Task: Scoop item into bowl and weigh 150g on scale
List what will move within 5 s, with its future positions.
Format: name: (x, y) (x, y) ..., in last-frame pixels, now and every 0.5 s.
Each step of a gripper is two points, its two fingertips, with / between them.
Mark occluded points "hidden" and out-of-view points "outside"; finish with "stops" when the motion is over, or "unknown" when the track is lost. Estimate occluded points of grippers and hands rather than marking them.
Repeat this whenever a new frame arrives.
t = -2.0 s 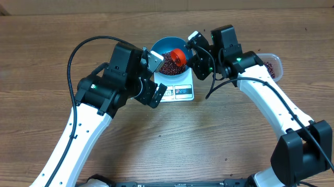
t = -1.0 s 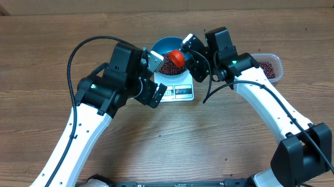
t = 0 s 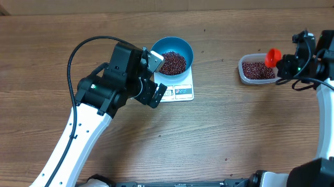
red measuring scoop: (275, 58) (263, 65) (257, 70) (259, 72) (265, 71) (270, 68) (259, 57) (227, 46) (182, 46) (182, 51) (182, 55)
robot's right gripper: (279, 66)/(279, 66) (266, 74)/(266, 74) (254, 74)/(254, 74) (264, 75)/(264, 75) (276, 75)/(276, 75) (281, 75)/(281, 75) (277, 64)/(277, 64) (239, 49)/(239, 49) (197, 50)/(197, 50) (191, 58)/(191, 58) (192, 60)/(192, 60)

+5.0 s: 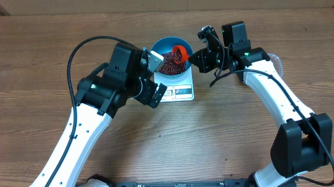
red measuring scoop: (182, 55) (182, 55) (182, 56) (182, 56) (194, 49) (245, 47) (269, 60) hidden hidden (203, 43) (193, 48)
robot's right gripper: (192, 60)/(192, 60) (191, 60)/(191, 60) (192, 61)/(192, 61) (192, 61)/(192, 61) (208, 53)/(208, 53) (273, 54)/(273, 54) (273, 66)/(273, 66) (269, 67)/(269, 67) (250, 61)/(250, 61) (198, 56)/(198, 56) (187, 60)/(187, 60)

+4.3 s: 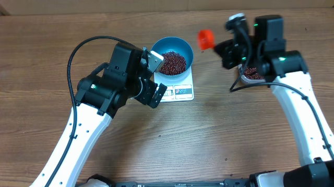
red measuring scoop: (208, 41) (197, 46) (186, 52) (177, 55) (175, 57) (175, 61) (177, 59) (179, 55) (181, 51) stops
robot's right gripper: (215, 50)/(215, 50) (187, 58)/(187, 58) (187, 59)/(187, 59) (187, 61)/(187, 61) (183, 65)/(183, 65) (186, 66)/(186, 66) (186, 65)/(186, 64) (194, 53)/(194, 53) (192, 57)/(192, 57) (191, 58)/(191, 58) (189, 62)/(189, 62)

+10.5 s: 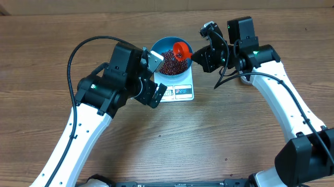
red measuring scoop: (183, 52) (183, 53) (181, 52) (180, 53) (219, 57) (259, 60) hidden (238, 47) (183, 51) (181, 53) (178, 56)
robot's right gripper: (195, 58)/(195, 58) (194, 60)/(194, 60) (190, 59)/(190, 59) (192, 58)/(192, 58) (220, 55)/(220, 55) (266, 65)/(266, 65) (268, 64)/(268, 64) (241, 47)/(241, 47) (186, 60)/(186, 60) (187, 57)/(187, 57) (187, 65)/(187, 65)

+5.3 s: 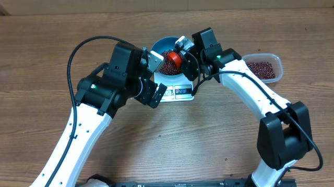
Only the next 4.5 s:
red measuring scoop: (176, 59) (177, 58) (179, 54) (179, 51) (179, 53) stops
robot's right gripper: (183, 67)/(184, 67) (183, 65)/(183, 65) (189, 55)/(189, 55) (189, 58)/(189, 58) stops

